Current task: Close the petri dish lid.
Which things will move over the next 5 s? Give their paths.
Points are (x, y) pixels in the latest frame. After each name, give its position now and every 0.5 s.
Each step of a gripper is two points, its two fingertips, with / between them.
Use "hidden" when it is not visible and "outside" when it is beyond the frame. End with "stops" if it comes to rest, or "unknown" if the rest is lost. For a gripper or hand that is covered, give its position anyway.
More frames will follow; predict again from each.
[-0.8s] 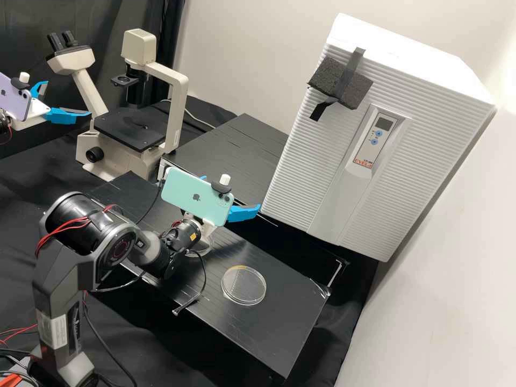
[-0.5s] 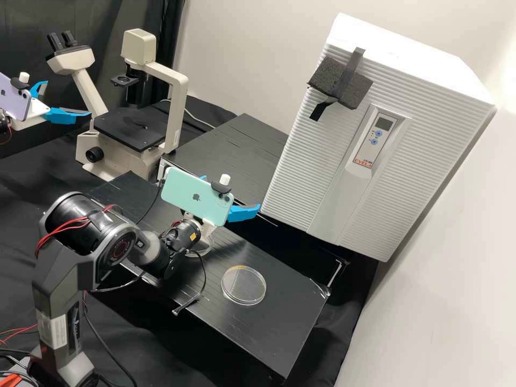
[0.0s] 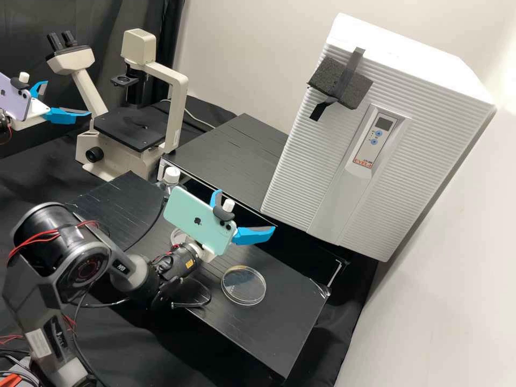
clear petri dish lid: (244, 285) (244, 285) (244, 285) (244, 285) (244, 284) (244, 283) (244, 281) (243, 279) (242, 276) (240, 274) (234, 263)
robot's right gripper: (271, 231)/(222, 195) (276, 266)/(228, 224) (271, 279)/(223, 238) (268, 288)/(219, 247) (268, 296)/(220, 254) (265, 300)/(217, 257) (259, 294)/(221, 260) (258, 293)/(220, 259) (257, 291)/(219, 258) (257, 291)/(220, 258) (256, 284)/(218, 249)

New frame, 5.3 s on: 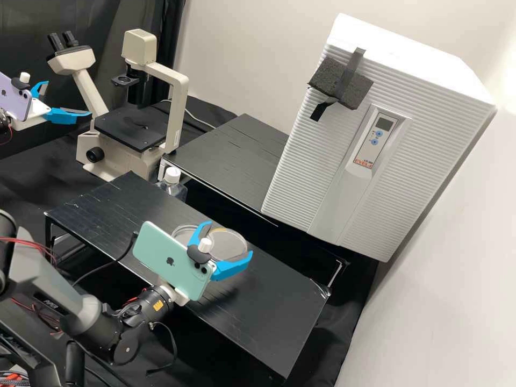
clear petri dish lid: (226, 248) (213, 239) (200, 231) (195, 229) (198, 233) (196, 233) (194, 234) (194, 238) stops
robot's right gripper: (248, 261)/(206, 229) (227, 233)/(180, 210) (211, 224)/(163, 207) (215, 233)/(170, 216) (222, 235)/(178, 217) (224, 237)/(179, 219) (217, 236)/(171, 220) (222, 243)/(164, 222) (222, 243)/(163, 221) (226, 243)/(168, 216) (243, 263)/(192, 226)

